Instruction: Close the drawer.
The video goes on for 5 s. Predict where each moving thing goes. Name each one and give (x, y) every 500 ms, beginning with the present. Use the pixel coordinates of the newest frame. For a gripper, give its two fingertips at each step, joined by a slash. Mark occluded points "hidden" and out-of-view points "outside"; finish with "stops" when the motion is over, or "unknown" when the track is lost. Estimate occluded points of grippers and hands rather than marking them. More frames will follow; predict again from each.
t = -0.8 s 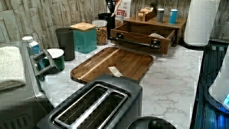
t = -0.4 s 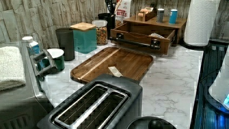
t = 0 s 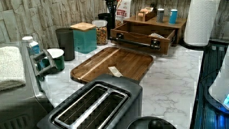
wooden drawer with black handle: (144, 37) (144, 37) (144, 37) (144, 37) (144, 36) (145, 36) (148, 33) (151, 31) (153, 29) stops
black robot gripper: (112, 16)/(113, 15) (115, 29)/(116, 28) (117, 41)/(118, 39) (119, 49)/(120, 48) (124, 49)/(125, 48) (129, 47)/(130, 46) (134, 44)/(135, 42) (139, 40)/(140, 38) (142, 37)/(143, 36) stops

